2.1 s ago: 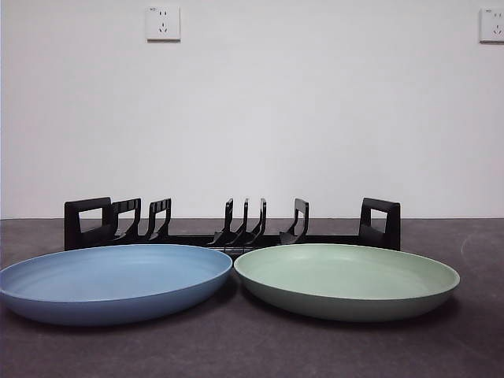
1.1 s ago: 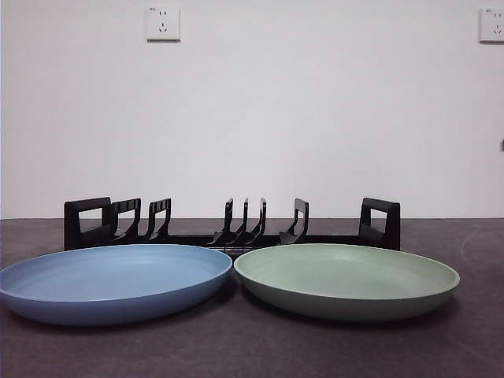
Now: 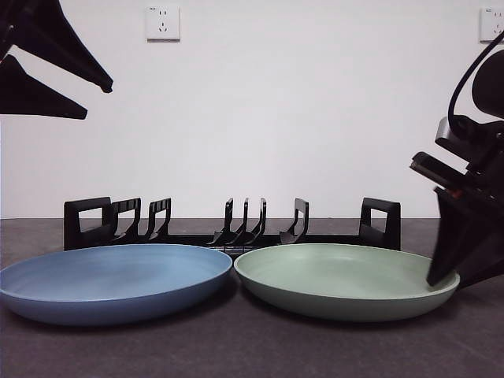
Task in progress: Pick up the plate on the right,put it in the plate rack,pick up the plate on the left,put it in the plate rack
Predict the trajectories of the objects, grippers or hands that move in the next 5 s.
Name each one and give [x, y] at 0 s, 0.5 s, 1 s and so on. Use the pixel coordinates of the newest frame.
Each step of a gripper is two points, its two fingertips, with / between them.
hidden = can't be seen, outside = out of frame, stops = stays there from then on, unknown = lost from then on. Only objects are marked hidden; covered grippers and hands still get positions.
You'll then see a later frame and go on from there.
green plate: [346, 282] [359, 258] [341, 162] [333, 132] [332, 135] [301, 120] [233, 114] [164, 117] [142, 137] [140, 169] [145, 178]
left gripper: [109, 89]/[85, 114] [129, 79]/[107, 102] [192, 50]/[192, 50] [240, 123]/[246, 92] [256, 165]/[260, 139] [274, 143]/[279, 131] [243, 105]/[243, 99] [172, 82]/[169, 79] [147, 99]/[143, 96] [147, 132]/[143, 129] [153, 111]/[134, 128]
right gripper: [430, 283]/[452, 290] [443, 249]/[452, 254] [423, 157]/[431, 161] [412, 122]/[422, 126] [413, 114]/[424, 120] [391, 61]/[414, 76] [398, 12]/[422, 25] [407, 0]/[429, 10] [402, 2]/[428, 14] [396, 5]/[426, 20] [368, 10]/[395, 32]

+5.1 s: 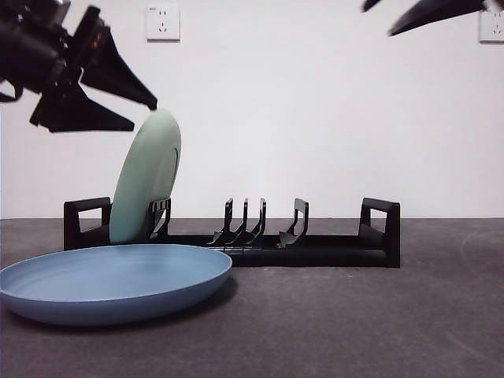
blue plate: [115, 284] [115, 284] [116, 282] [119, 220] [186, 156] [222, 138] [258, 129] [304, 86] [289, 79] [296, 117] [290, 145]
left gripper: [154, 107]/[133, 127] [132, 31]/[107, 36] [134, 16]/[108, 13] [129, 28]/[104, 22] [169, 97]/[164, 75] [196, 154]/[202, 129] [253, 149]/[259, 132] [324, 59]/[326, 52] [309, 18]/[303, 18] [313, 63]/[308, 61] [310, 96]/[305, 93]
right gripper: [364, 10]/[391, 34] [253, 154]/[283, 176] [219, 259]/[241, 272] [233, 230]/[243, 235] [288, 167]/[295, 170] [315, 140]/[323, 142] [342, 88]/[356, 95] [383, 4]/[408, 17] outside outside outside

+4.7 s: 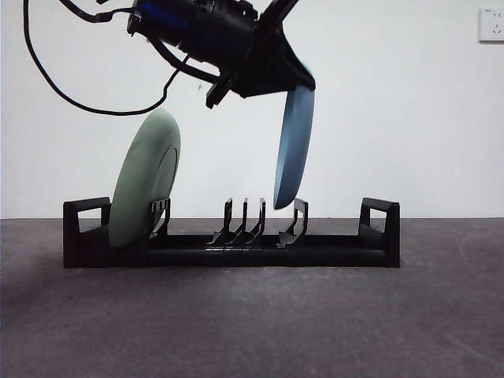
blue plate: [295, 139] [290, 152] [295, 172] [298, 183] stops
left gripper: [313, 87]/[308, 84] [310, 103]/[303, 102] [316, 118]/[300, 125] [314, 87]/[288, 102] outside outside outside outside outside outside outside

